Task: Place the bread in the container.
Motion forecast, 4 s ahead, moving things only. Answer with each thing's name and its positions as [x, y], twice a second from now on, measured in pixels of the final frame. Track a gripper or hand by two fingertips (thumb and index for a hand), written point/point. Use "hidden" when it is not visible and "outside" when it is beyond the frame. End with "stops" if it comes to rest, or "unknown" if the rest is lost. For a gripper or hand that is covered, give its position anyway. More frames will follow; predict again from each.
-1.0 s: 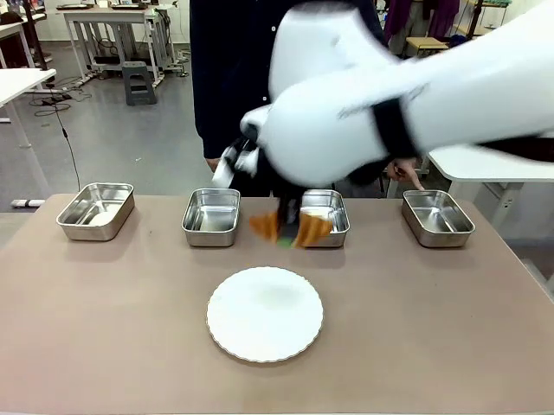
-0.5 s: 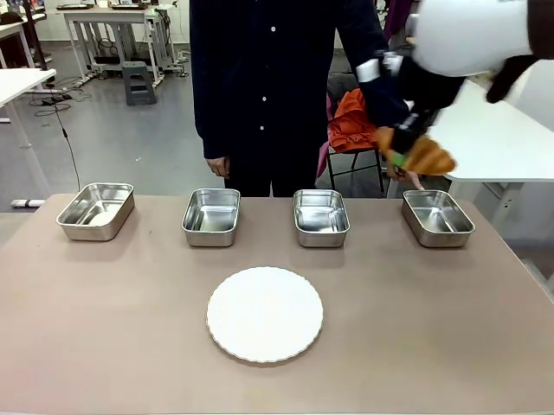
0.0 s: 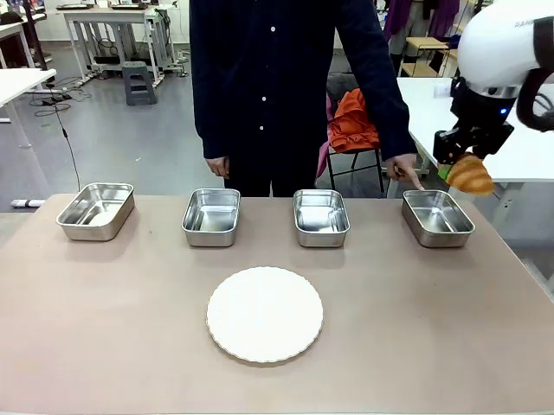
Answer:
croissant bread: [467, 175] [467, 172] [456, 187] [447, 201] [437, 214] [433, 219] stops
human hand on the right: [401, 176]/[423, 190] [401, 176]/[423, 190] [401, 176]/[423, 190] [402, 176]/[423, 190] [401, 176]/[422, 190] [398, 175]/[417, 188] [394, 175]/[410, 184] [332, 176]/[340, 182] [321, 173]/[324, 178]
robot's right gripper: [468, 172]/[445, 176] [467, 171]/[443, 175] [465, 184]/[443, 186] [449, 201]/[429, 202] [449, 205]/[424, 206] [454, 201]/[421, 202] [454, 201]/[420, 202] [453, 198]/[419, 199] [450, 184]/[410, 187]

